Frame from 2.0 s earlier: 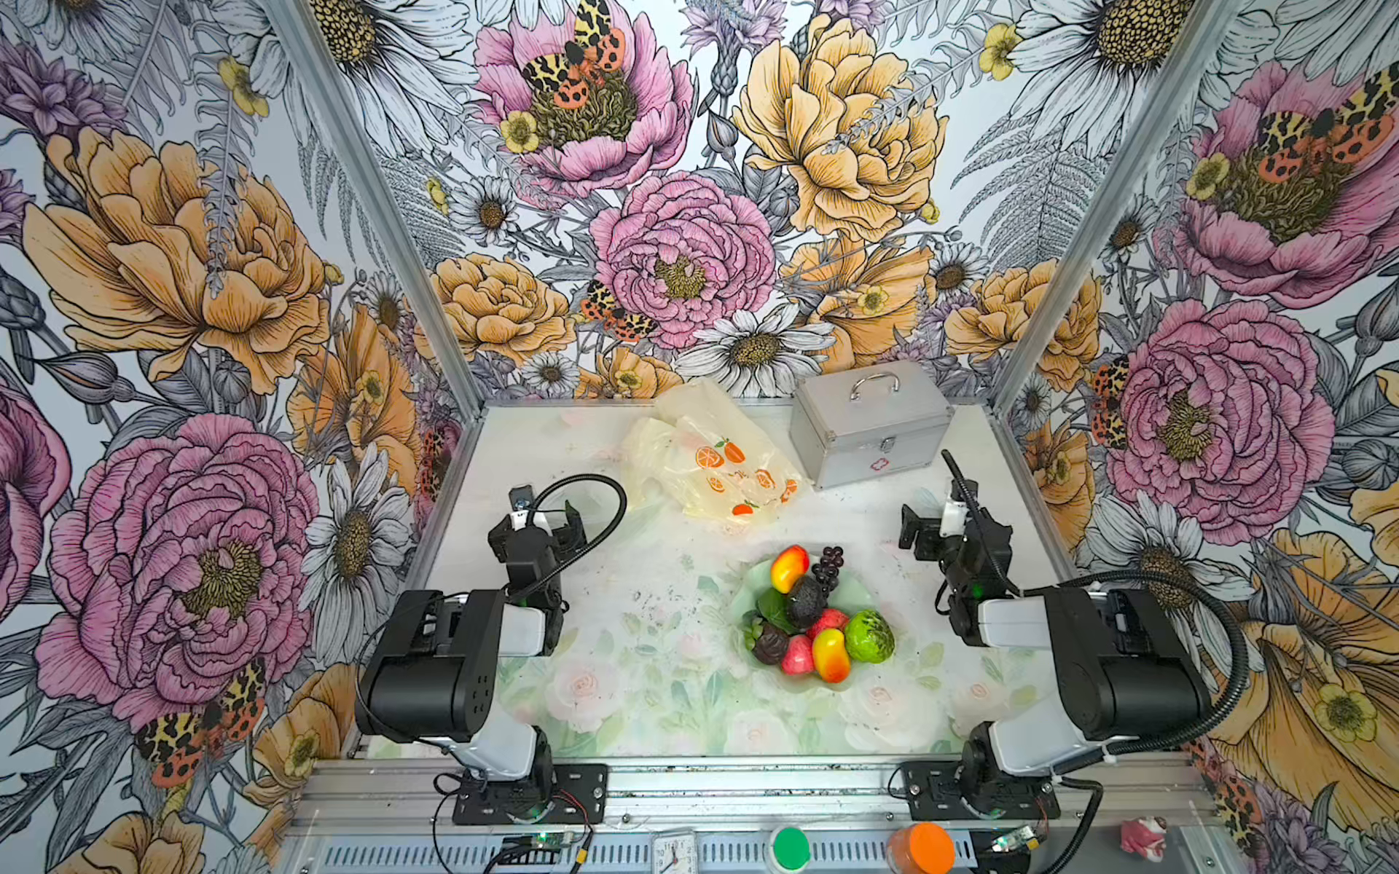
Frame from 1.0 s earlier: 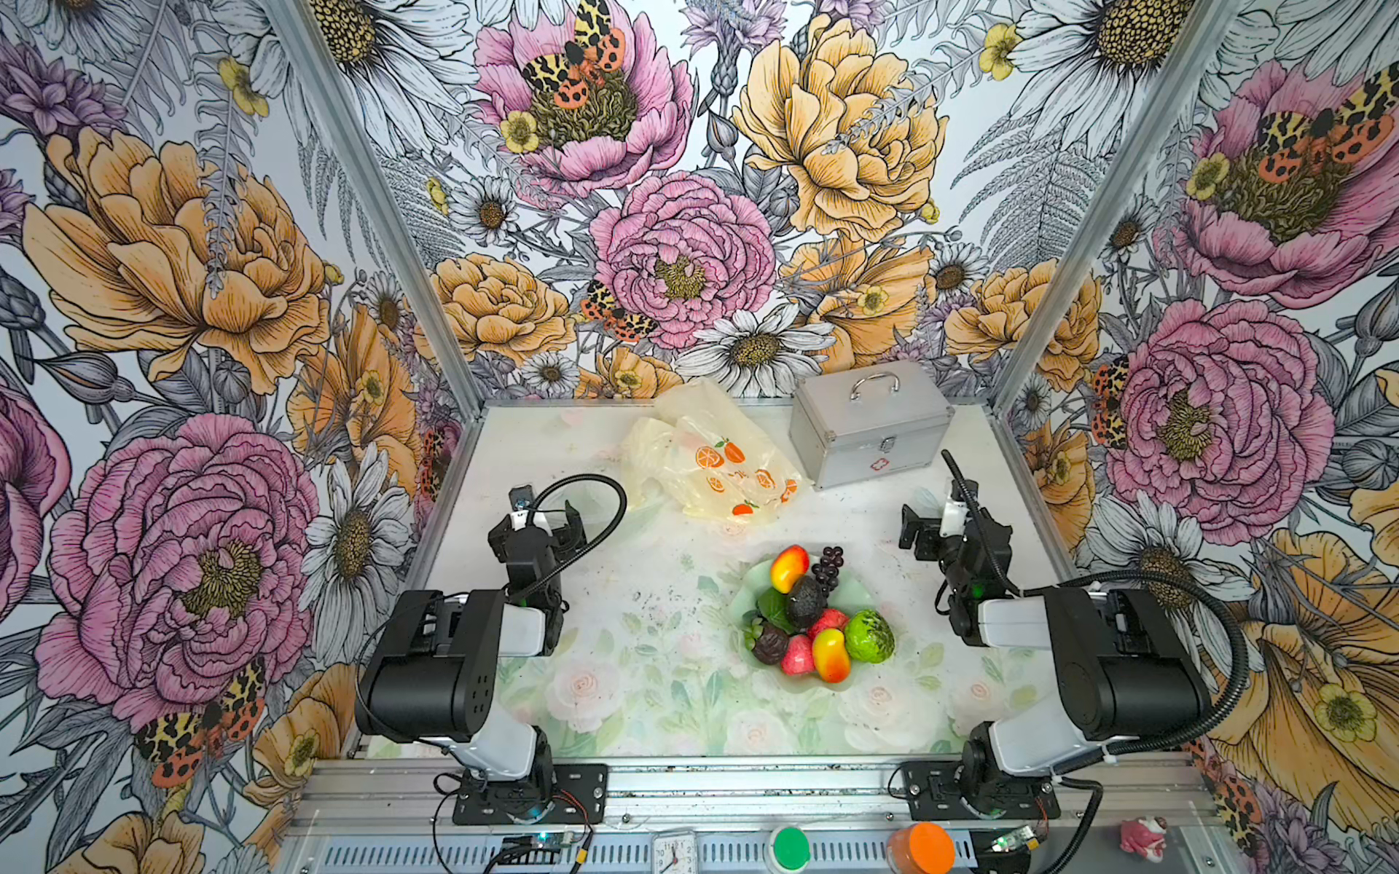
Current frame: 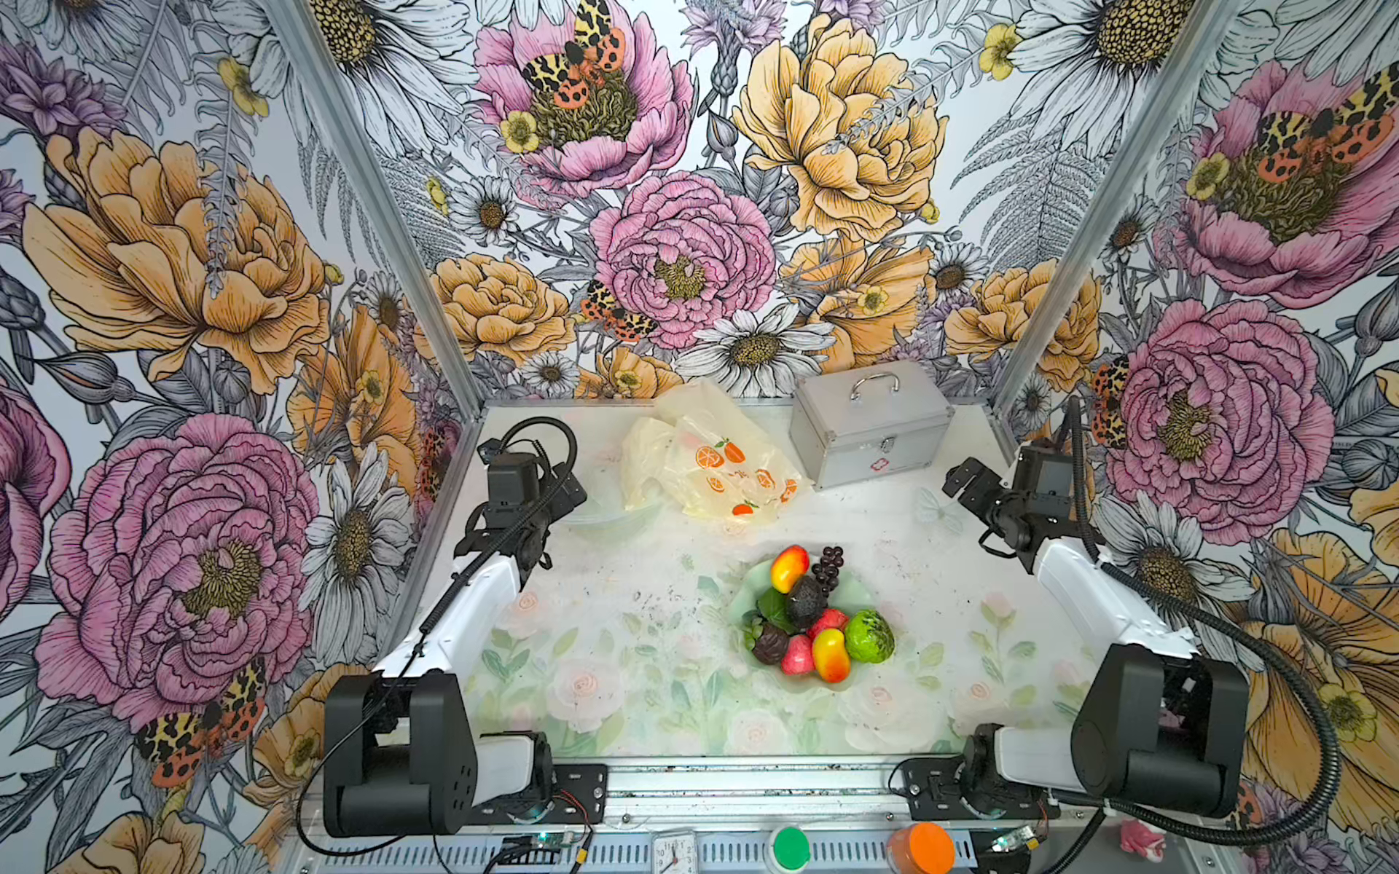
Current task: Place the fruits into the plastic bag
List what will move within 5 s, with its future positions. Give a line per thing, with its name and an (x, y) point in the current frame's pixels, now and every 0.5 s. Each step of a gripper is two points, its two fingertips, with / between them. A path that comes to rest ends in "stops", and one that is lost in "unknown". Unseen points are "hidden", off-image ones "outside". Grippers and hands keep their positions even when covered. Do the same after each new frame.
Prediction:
pale yellow plastic bag: (708, 454) (708, 454) (708, 454) (707, 452) (708, 444) (738, 457) (750, 463) (752, 461) (749, 459) (751, 455) (765, 445)
robot's left gripper: (521, 505)/(569, 475) (594, 510)/(629, 477) (613, 503)/(646, 471) (635, 473)/(655, 449) (652, 415)/(653, 414) (706, 462)/(707, 461) (711, 471)/(712, 471) (718, 483)/(719, 482) (715, 486)/(719, 484) (617, 492)/(655, 459) (634, 536)/(652, 496)
robot's right gripper: (950, 472)/(993, 506) (883, 472)/(920, 503) (850, 499)/(889, 529) (838, 478)/(877, 508) (789, 433)/(831, 457) (729, 445)/(776, 463) (758, 431)/(812, 438) (771, 393)/(827, 391) (790, 378)/(800, 378) (797, 374)/(799, 374) (811, 372)/(813, 372)

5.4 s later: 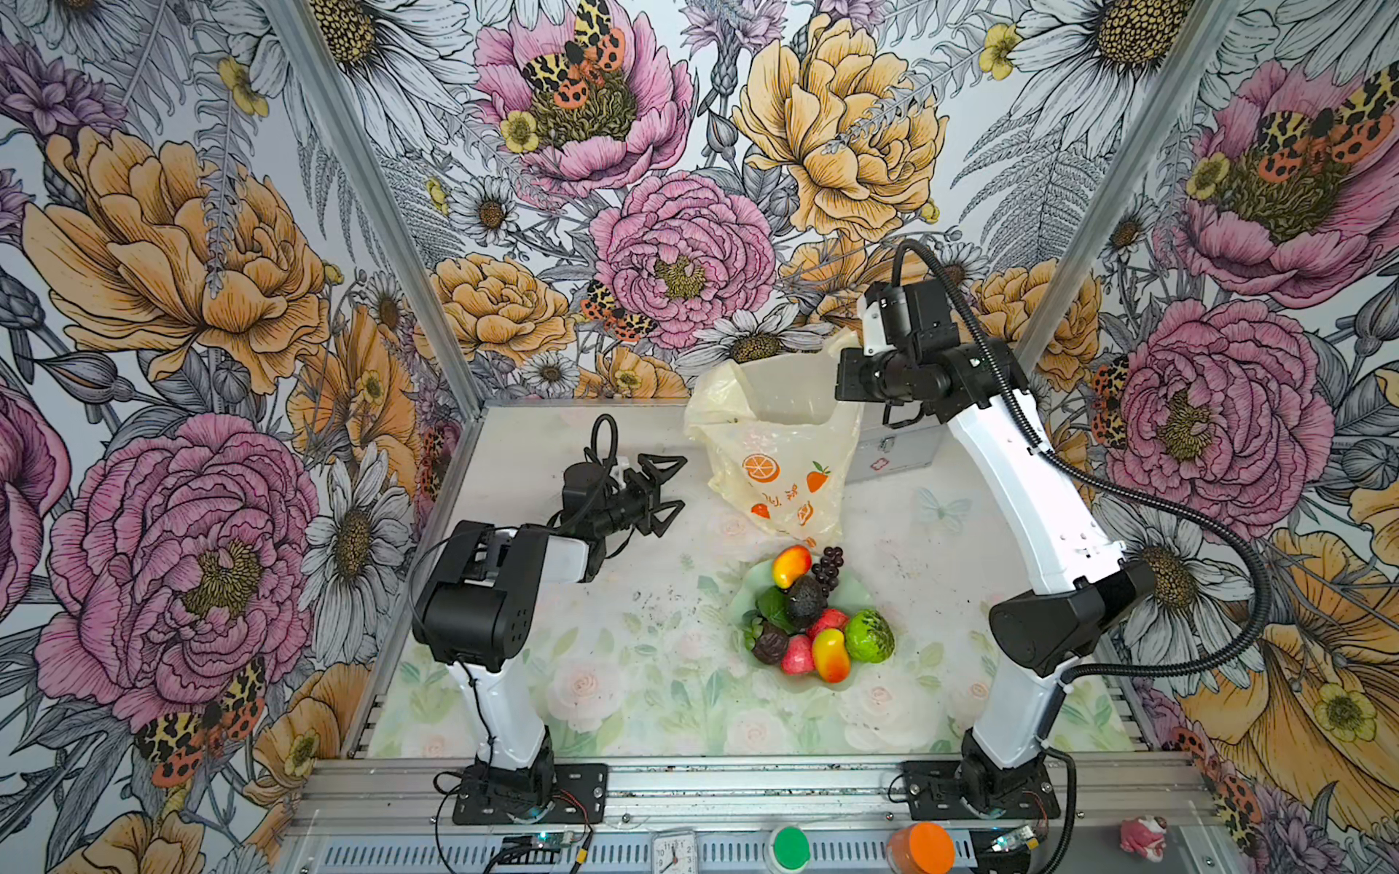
pale yellow plastic bag: (776, 437) (778, 439) (778, 439) (778, 439) (782, 439) (784, 439) (743, 415) (728, 433) (722, 464) stops
robot's left gripper: (683, 502)/(686, 461) (701, 458)/(688, 418) (695, 437)/(677, 399) (708, 440)/(690, 400) (713, 455)/(697, 413) (720, 433)/(706, 400) (649, 386)/(649, 384) (629, 355)/(630, 354) (645, 449)/(647, 449) (640, 450)/(641, 450) (621, 447)/(663, 432)
robot's right gripper: (842, 376)/(843, 376) (837, 387)/(838, 387) (839, 387)/(840, 387) (838, 386)/(840, 387) (836, 385)/(838, 385) (836, 393)/(837, 394) (836, 384)/(837, 384) (815, 400)/(816, 400) (795, 458)/(831, 470) (808, 454)/(832, 461) (819, 458)/(821, 459)

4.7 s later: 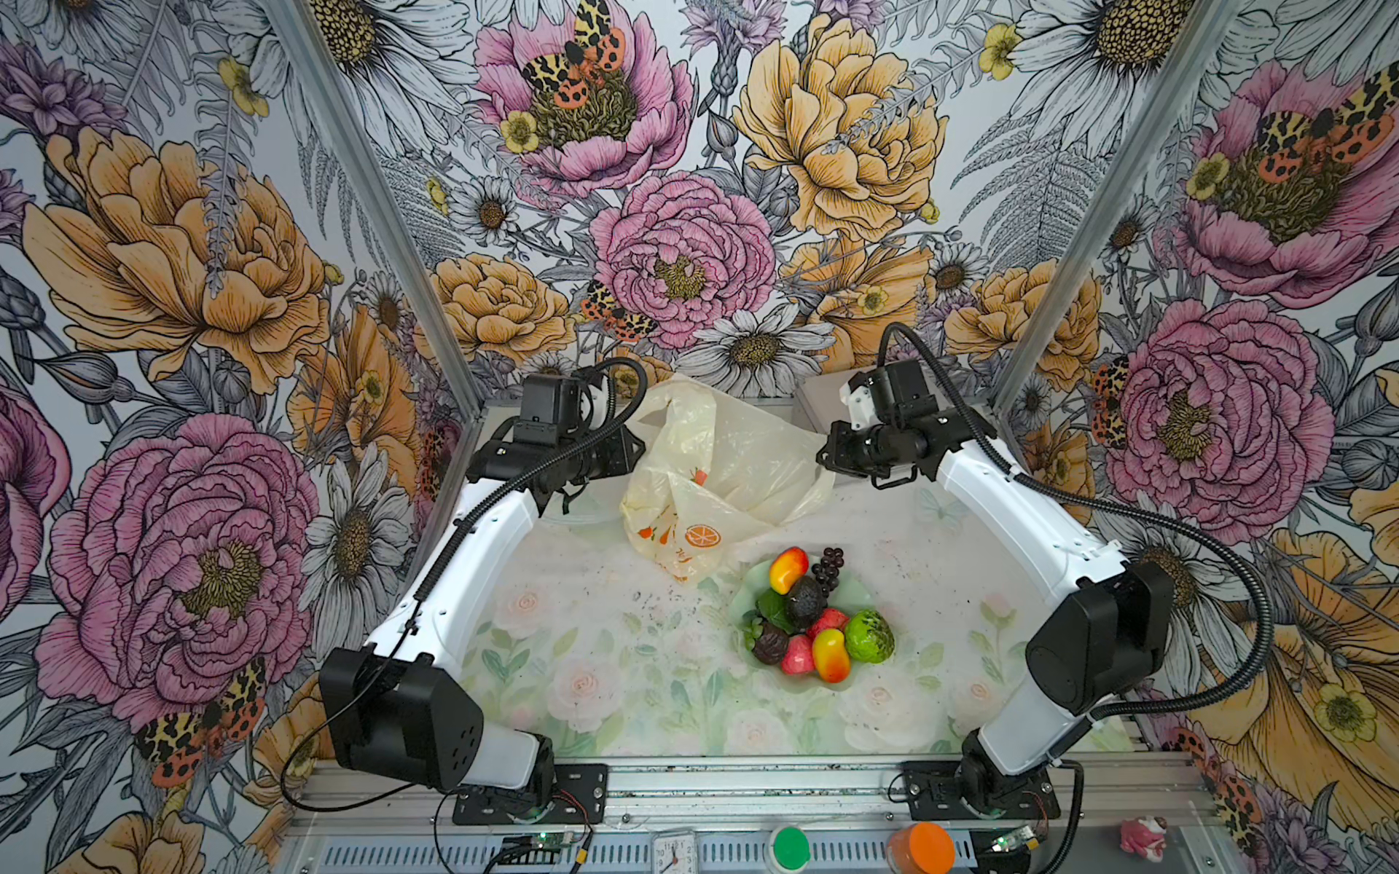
pale yellow plastic bag: (719, 474) (721, 470) (726, 470) (737, 488) (746, 478) (728, 447) (686, 486) (722, 489) (733, 486) (743, 485) (741, 476)
robot's left gripper: (631, 450)/(645, 448) (640, 440)/(677, 424) (629, 425)/(651, 392) (687, 442)/(704, 404) (700, 423)/(701, 421) (615, 386)/(618, 367) (598, 467)/(613, 446) (611, 494)/(635, 480) (621, 512)/(645, 516) (650, 512)/(672, 530) (664, 496)/(684, 513)
robot's right gripper: (817, 458)/(823, 459) (817, 458)/(819, 458) (817, 467)/(818, 467) (828, 491)/(829, 491) (806, 417)/(807, 416) (712, 358)/(714, 356) (742, 495)/(743, 494) (796, 470)/(797, 469) (817, 460)/(818, 459) stops

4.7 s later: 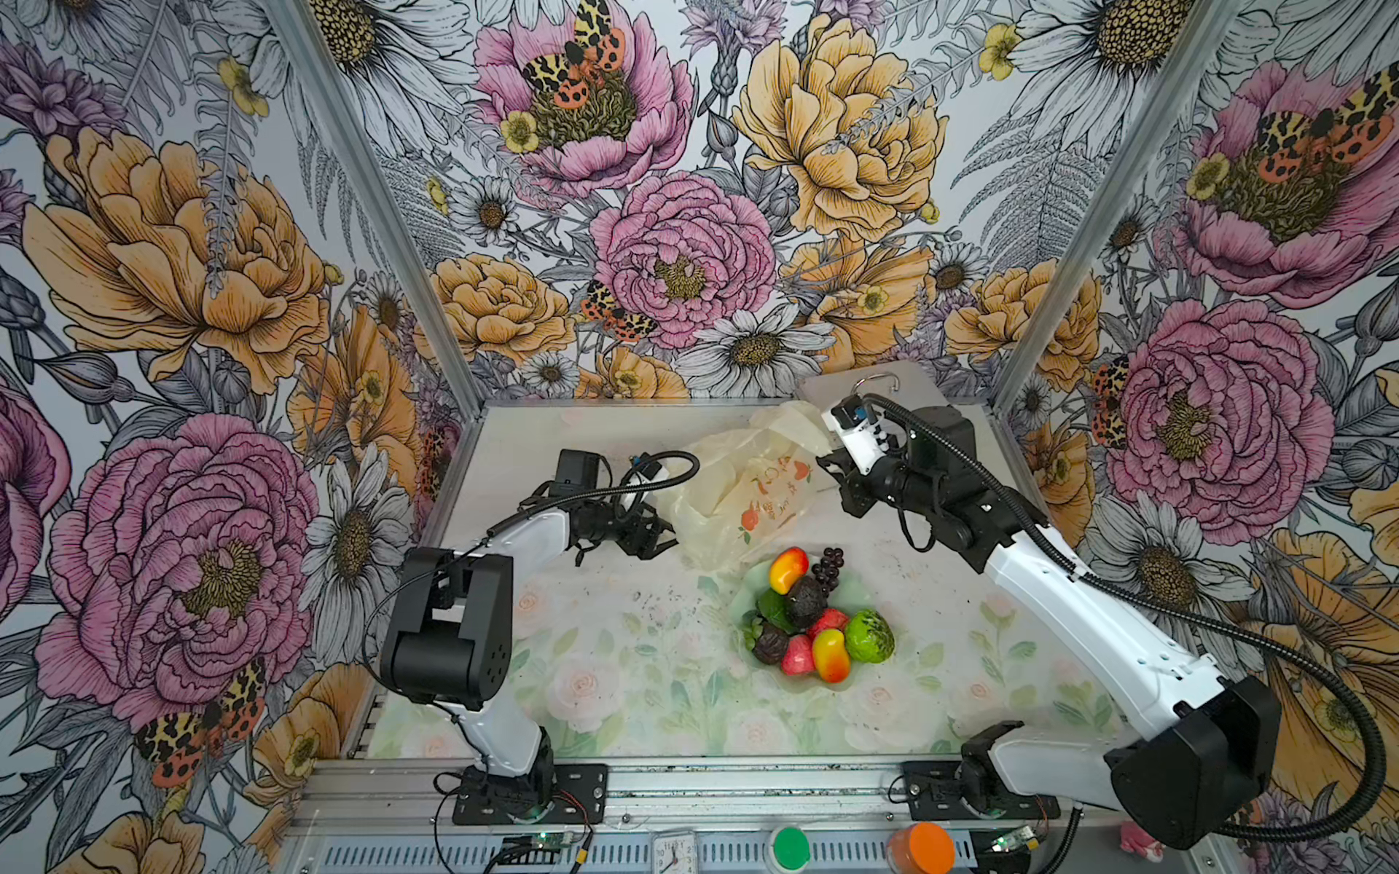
pale yellow plastic bag: (748, 485) (736, 469) (724, 454) (714, 433) (711, 393) (694, 282) (669, 327) (669, 359) (665, 421) (685, 446) (708, 445)
robot's left gripper: (662, 518)/(684, 537) (665, 474)/(689, 494) (676, 471)/(677, 472) (590, 460)/(592, 460) (601, 434)/(602, 434) (579, 236)/(581, 236) (580, 495)/(582, 494) (561, 249)/(563, 249) (590, 520)/(592, 519) (594, 493)/(605, 487) (588, 511)/(618, 494)
robot's right gripper: (819, 459)/(820, 458) (819, 463)/(821, 462) (827, 458)/(828, 458) (849, 382)/(850, 382) (798, 374)/(799, 374) (785, 191)/(787, 191) (735, 450)/(736, 450) (790, 158)/(791, 158) (736, 485)/(737, 486) (763, 389)/(764, 390) (788, 402)/(789, 402)

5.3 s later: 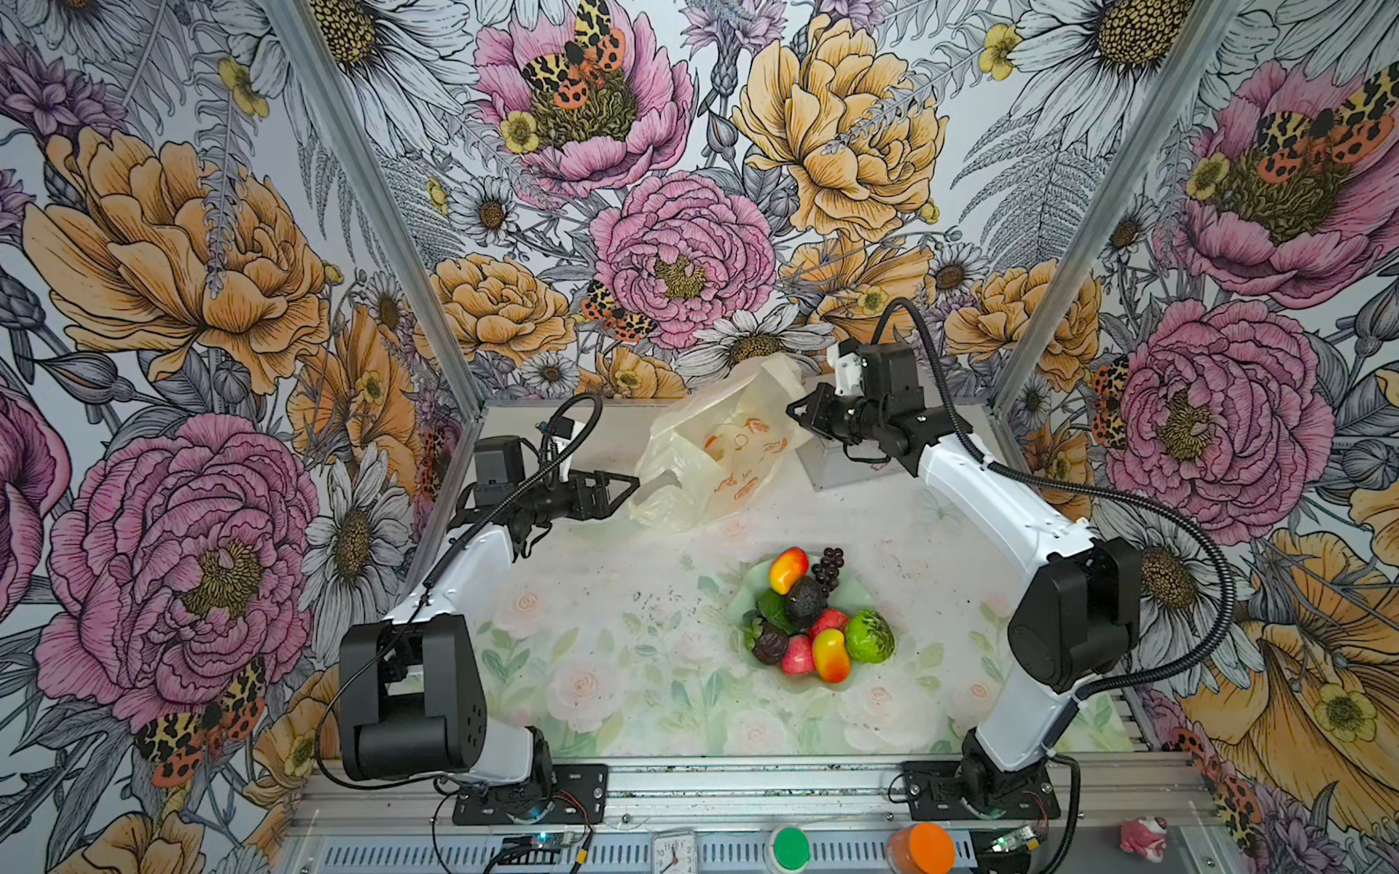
pale yellow plastic bag: (717, 444) (727, 442) (714, 431) (690, 414) (677, 266) (647, 341) (663, 419) (673, 437) (674, 434) (678, 433) (699, 433)
robot's left gripper: (606, 480)/(637, 482) (635, 476)/(660, 486) (642, 484)/(643, 483) (589, 394)/(591, 393) (555, 203)/(558, 203) (566, 514)/(568, 514) (572, 483)/(574, 483) (598, 504)/(600, 503) (589, 501)/(591, 500) (607, 494)/(609, 494) (643, 491)/(644, 490)
robot's right gripper: (789, 408)/(790, 409) (801, 403)/(802, 404) (806, 413)/(806, 413) (773, 345)/(774, 345) (804, 152)/(806, 151) (736, 475)/(737, 475) (750, 401)/(751, 401) (755, 431)/(756, 431) (752, 426)/(753, 426) (743, 429)/(770, 435) (789, 453)/(829, 461)

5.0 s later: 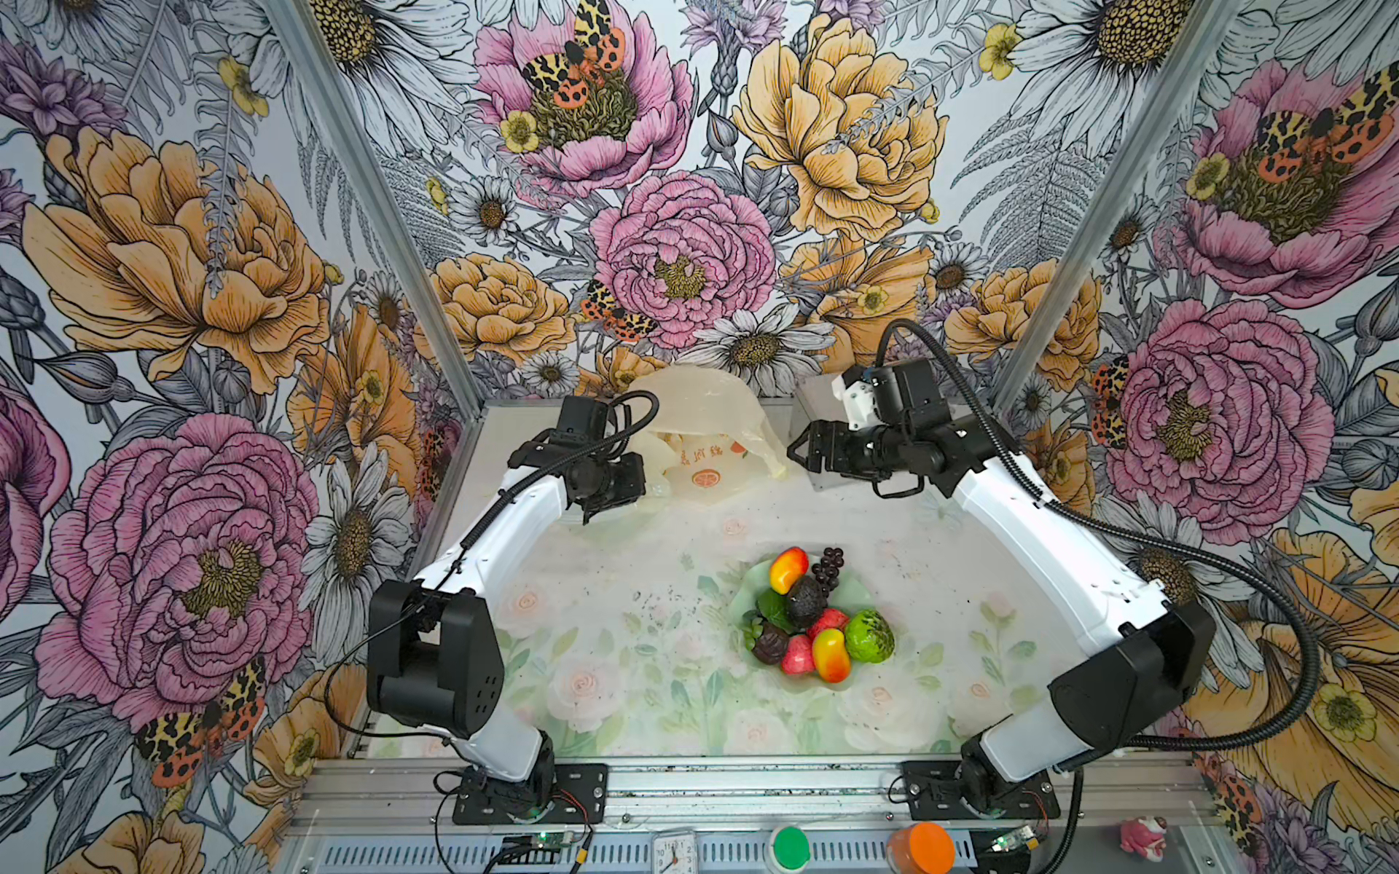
robot's left gripper: (643, 491)/(644, 490) (666, 499)/(668, 498) (670, 500)/(671, 500) (671, 501)/(672, 500) (670, 502)/(672, 501) (667, 507)/(669, 506) stops
robot's right gripper: (789, 453)/(829, 461) (835, 571)/(885, 577) (842, 623)/(903, 639) (843, 633)/(902, 653) (845, 619)/(893, 638) (851, 617)/(883, 632) (853, 592)/(888, 613) (849, 621)/(904, 651) (836, 620)/(888, 651) (838, 623)/(875, 645) (841, 616)/(875, 640)

